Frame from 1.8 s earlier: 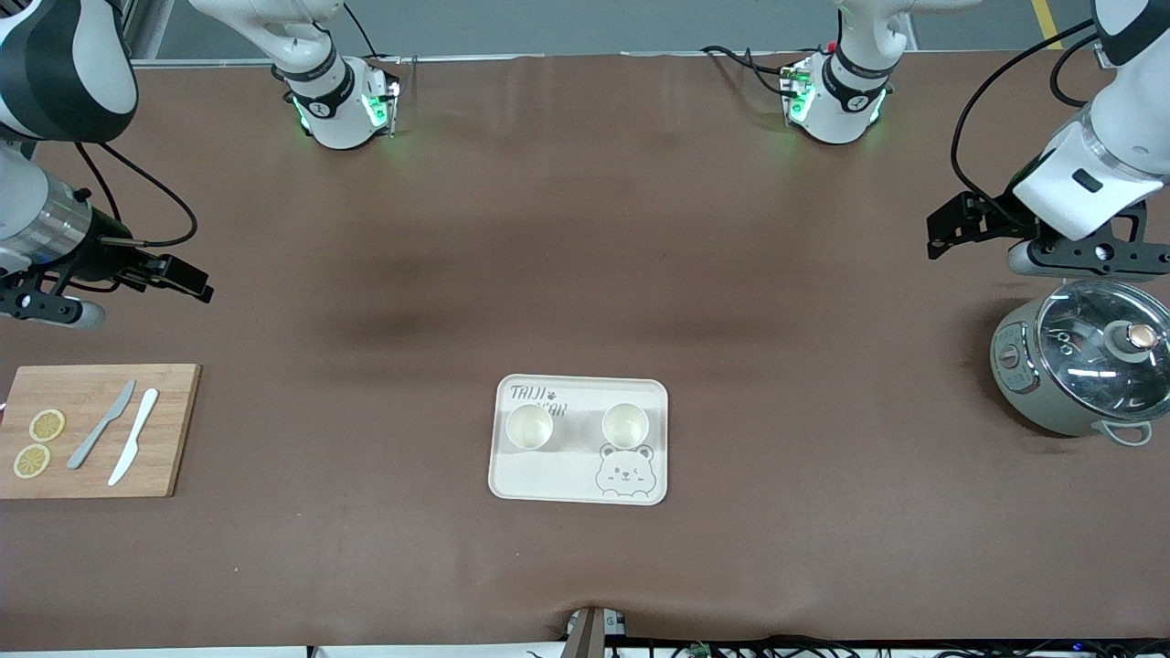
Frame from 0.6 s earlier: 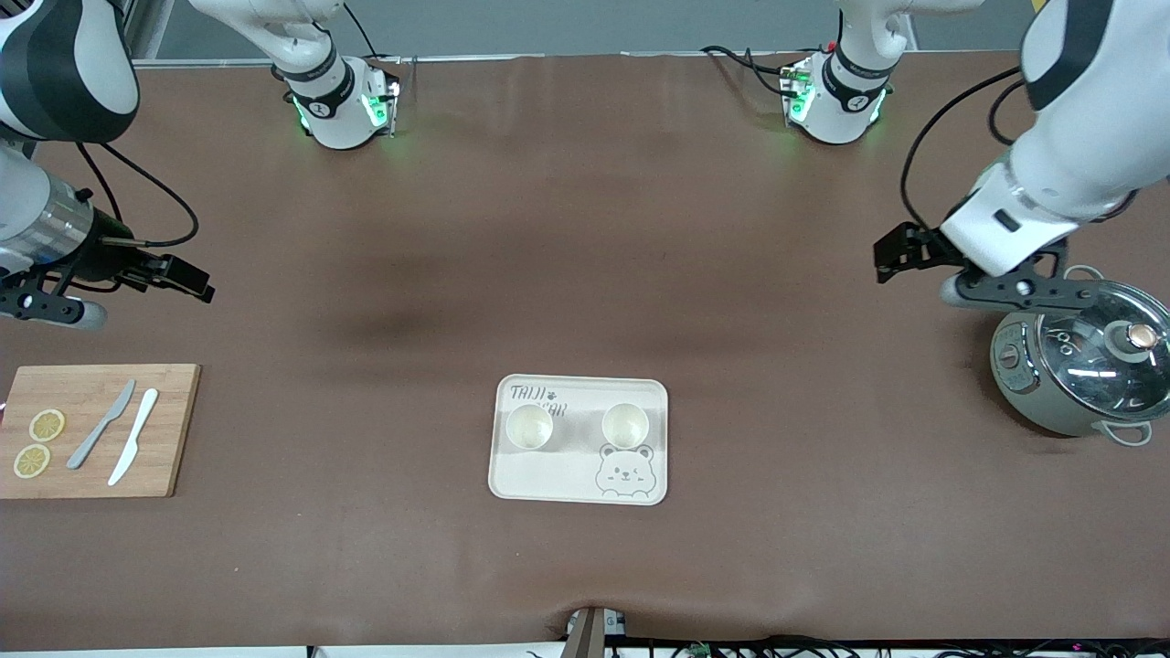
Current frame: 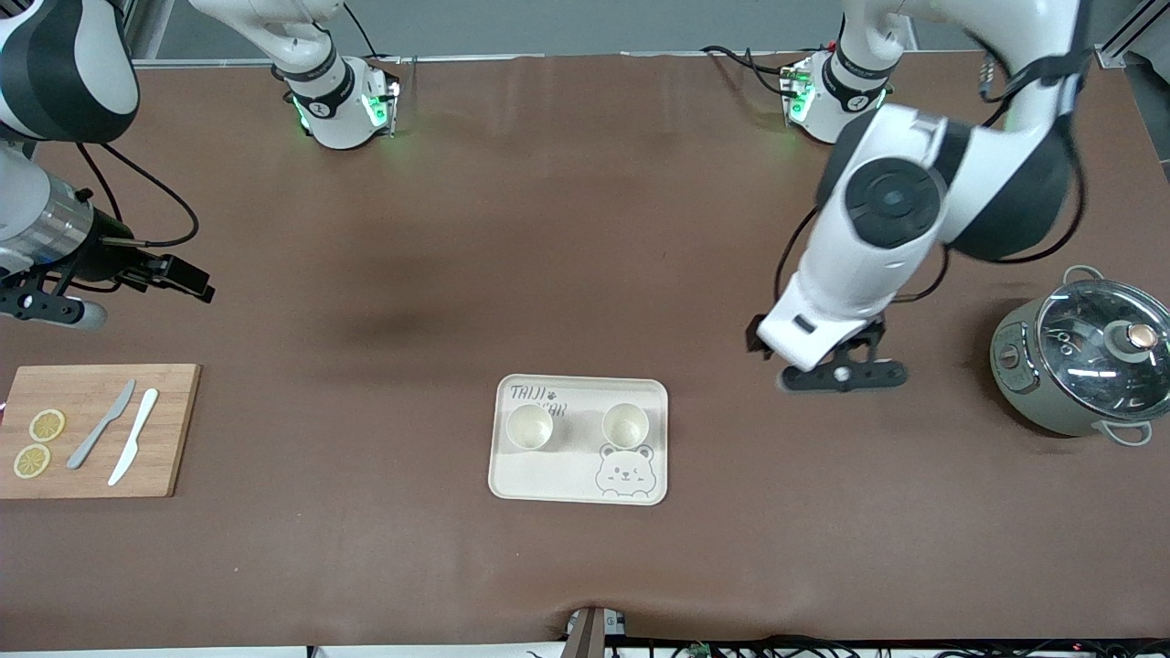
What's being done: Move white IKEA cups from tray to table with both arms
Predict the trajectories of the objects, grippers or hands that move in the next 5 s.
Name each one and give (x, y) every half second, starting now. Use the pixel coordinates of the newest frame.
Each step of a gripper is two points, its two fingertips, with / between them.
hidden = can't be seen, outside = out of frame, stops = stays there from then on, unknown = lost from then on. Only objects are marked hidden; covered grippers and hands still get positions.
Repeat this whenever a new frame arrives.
robot's left gripper: (767, 353)/(835, 350) (709, 396)/(771, 397) (650, 396)/(707, 396) (632, 400)/(686, 400) (622, 413)/(675, 414) (624, 421)/(676, 422) (627, 426)/(678, 426) (628, 430)/(679, 430) (626, 432)/(677, 433) (624, 437)/(668, 438) (639, 439)/(643, 439)
robot's right gripper: (150, 286)/(209, 296) (161, 292)/(222, 299) (137, 293)/(202, 301) (114, 288)/(183, 292) (90, 309)/(162, 309) (93, 315)/(163, 315) (92, 316)/(163, 316) (93, 318)/(164, 317) (101, 330)/(170, 330) stops

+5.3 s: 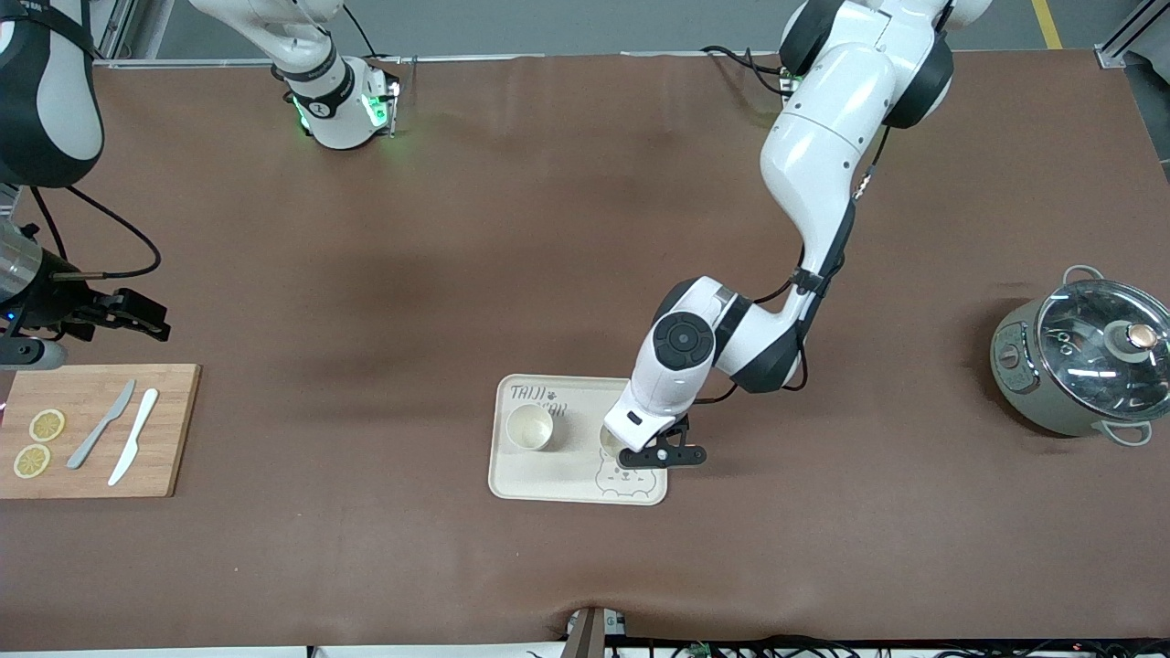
white cup: (623, 428) (630, 421) (637, 414) (661, 399) (695, 380) (739, 369) (762, 361) (785, 355) (802, 347) (817, 339) (834, 331)
robot's left gripper: (638, 439)/(639, 439) (640, 436)/(642, 436) (652, 423)/(654, 423) (678, 386)/(680, 386) (714, 377)/(716, 377) (768, 375)/(770, 375) (779, 366)/(781, 366) (802, 362)/(804, 363) (817, 355)/(819, 356) (832, 347)/(834, 347) (851, 338)/(853, 339)
robot's right gripper: (96, 335)/(165, 335) (98, 335)/(167, 335) (92, 336)/(161, 337) (199, 343)/(261, 353) (327, 365)/(379, 388) (398, 380)/(446, 409) (435, 379)/(479, 411) (454, 390)/(496, 422) (472, 394)/(511, 426) (477, 396)/(515, 427) (486, 394)/(525, 424)

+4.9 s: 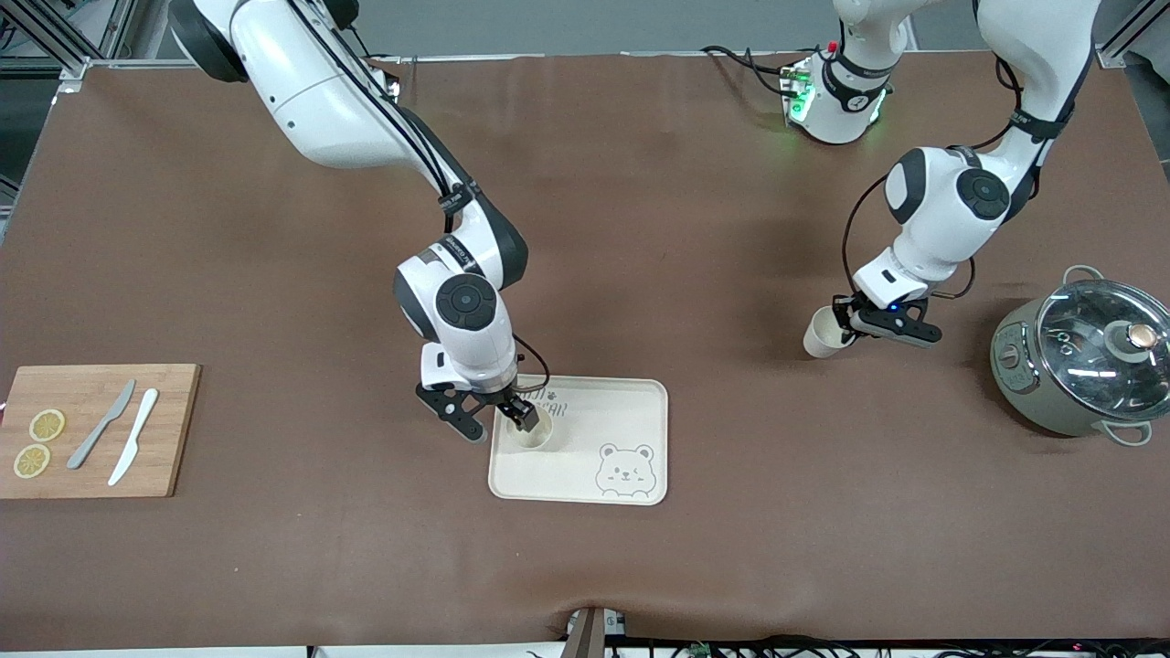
white cup: (828, 333) (852, 325) stops
white cup: (530, 426) (530, 426) (530, 426) (530, 424) (528, 420) (528, 420) (528, 417) (485, 392) (418, 360) (294, 313) (267, 314)
robot's left gripper: (844, 340)/(846, 341) (869, 334)/(871, 335) (865, 329)/(866, 330) (863, 327)/(865, 327) (855, 324)/(873, 329) (852, 324)/(879, 332) (859, 323)/(886, 331) (868, 310)/(907, 320) (878, 308)/(933, 324) (889, 307)/(950, 321) (903, 298)/(970, 308)
robot's right gripper: (482, 394)/(521, 424) (494, 394)/(532, 423) (498, 400)/(528, 423) (508, 409)/(519, 417) (513, 413)/(514, 414) (513, 413)/(514, 414) (516, 412)/(517, 413) (503, 391)/(505, 392) (394, 347)/(396, 348) (248, 301)/(251, 302) (222, 309)/(224, 309)

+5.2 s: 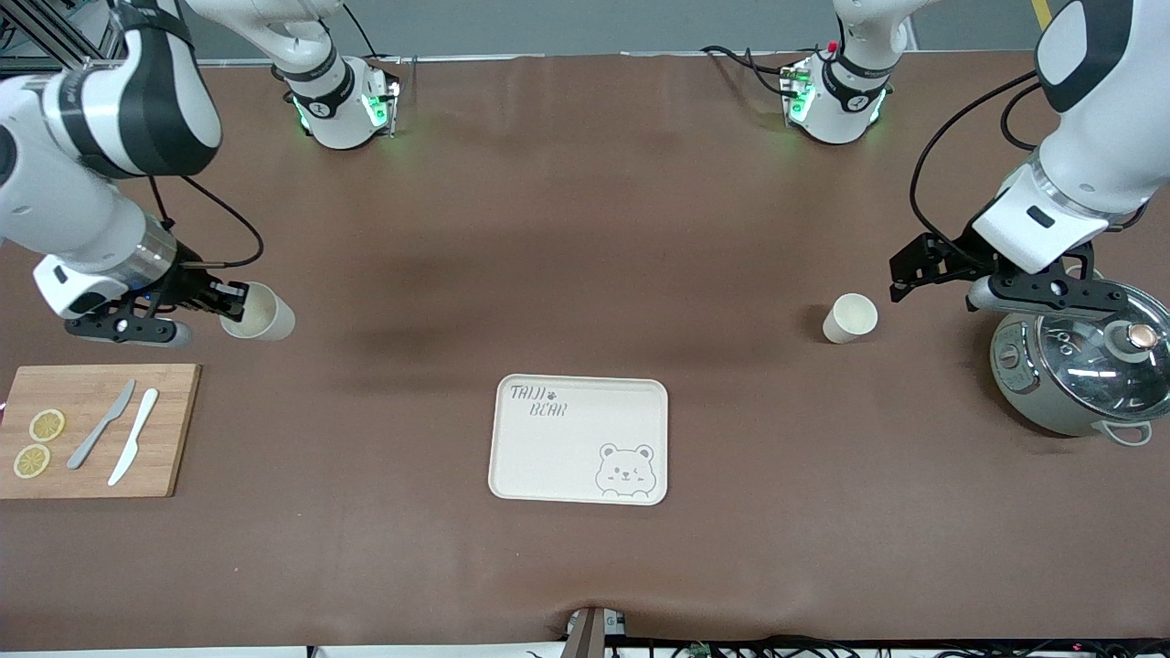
white cup: (258, 314) (283, 332) (292, 351) (311, 372) (320, 379) stops
robot's left gripper: (896, 297)/(965, 306) (895, 294)/(965, 302) (907, 288)/(978, 294) (918, 289)/(989, 295) (944, 291)/(1015, 299) (933, 289)/(1004, 299) stops
robot's right gripper: (235, 314)/(238, 314) (263, 333)/(265, 333) (273, 354)/(275, 354) (294, 374)/(296, 374) (303, 381)/(305, 381) (297, 384)/(309, 385) (271, 383)/(316, 386) (227, 355)/(278, 358) (154, 277)/(220, 280) (93, 251)/(167, 255) (98, 254)/(171, 258)

